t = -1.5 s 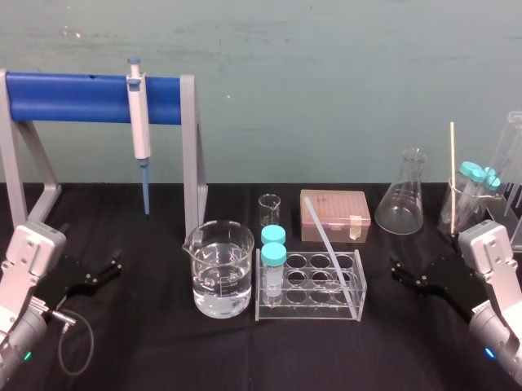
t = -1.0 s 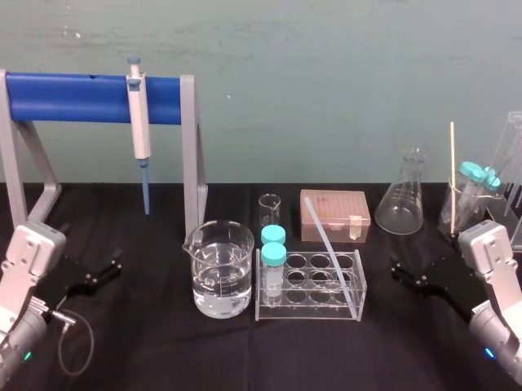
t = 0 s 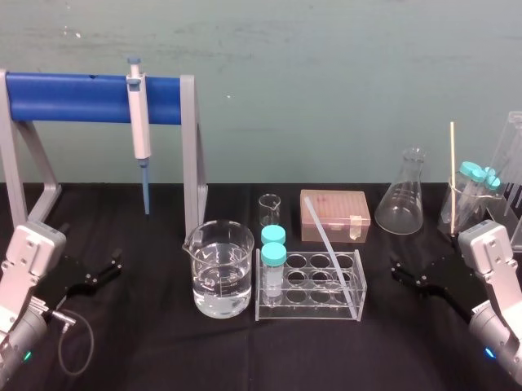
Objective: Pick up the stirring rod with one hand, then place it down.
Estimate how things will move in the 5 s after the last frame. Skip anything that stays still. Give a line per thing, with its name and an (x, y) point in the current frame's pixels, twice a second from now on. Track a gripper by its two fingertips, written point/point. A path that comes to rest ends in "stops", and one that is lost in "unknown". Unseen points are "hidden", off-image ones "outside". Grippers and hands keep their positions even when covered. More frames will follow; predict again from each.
translucent white stirring rod: (332, 257) (332, 257) (332, 257) (332, 257) (332, 257) (332, 257) (332, 257) (332, 257) (334, 257) (341, 244) (353, 213)
robot's right gripper: (391, 252)/(436, 229) (391, 252)/(436, 229) (393, 247)/(437, 223) (353, 224)/(394, 195) (308, 226)/(342, 193) (299, 234)/(330, 204) (301, 234)/(332, 205) (302, 232)/(330, 207) (310, 225)/(323, 213) (318, 222)/(321, 219) (328, 193)/(331, 191)

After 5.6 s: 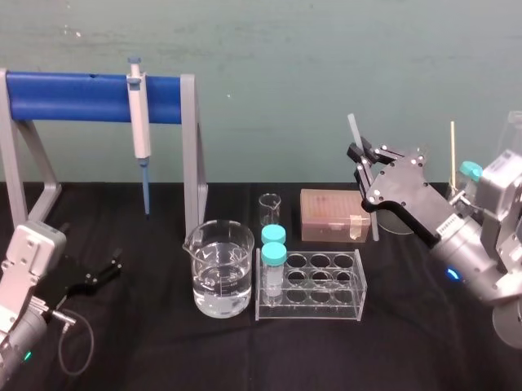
translucent white stirring rod: (367, 177) (383, 196) (388, 201) (390, 202) (390, 202) (390, 202) (390, 202) (390, 202) (386, 203) (380, 203) (362, 209)
robot's right gripper: (352, 145)/(356, 142) (373, 165)/(377, 162) (381, 170)/(385, 167) (380, 170)/(384, 167) (379, 170)/(383, 167) (379, 170)/(383, 167) (379, 170)/(383, 167) (379, 170)/(383, 167) (379, 170)/(383, 167) (373, 171)/(378, 168) (348, 178)/(352, 175)

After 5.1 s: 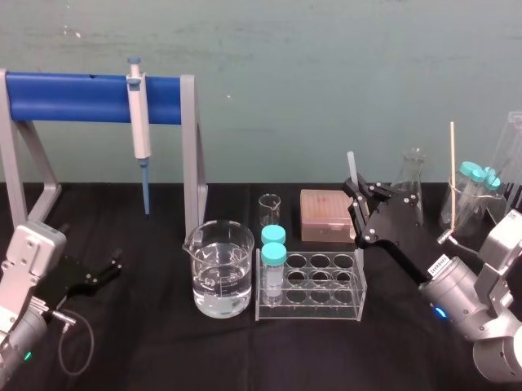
translucent white stirring rod: (358, 210) (353, 220) (348, 231) (344, 240) (344, 248) (342, 249) (335, 255) (332, 258) stops
robot's right gripper: (347, 179)/(350, 176) (340, 191)/(343, 188) (338, 197)/(341, 195) (333, 208)/(336, 206) (331, 215)/(334, 213) (331, 214)/(335, 211) (321, 217)/(339, 204) (315, 223)/(346, 199) (342, 194)/(380, 176) (392, 207)/(432, 206) (394, 220)/(434, 220)

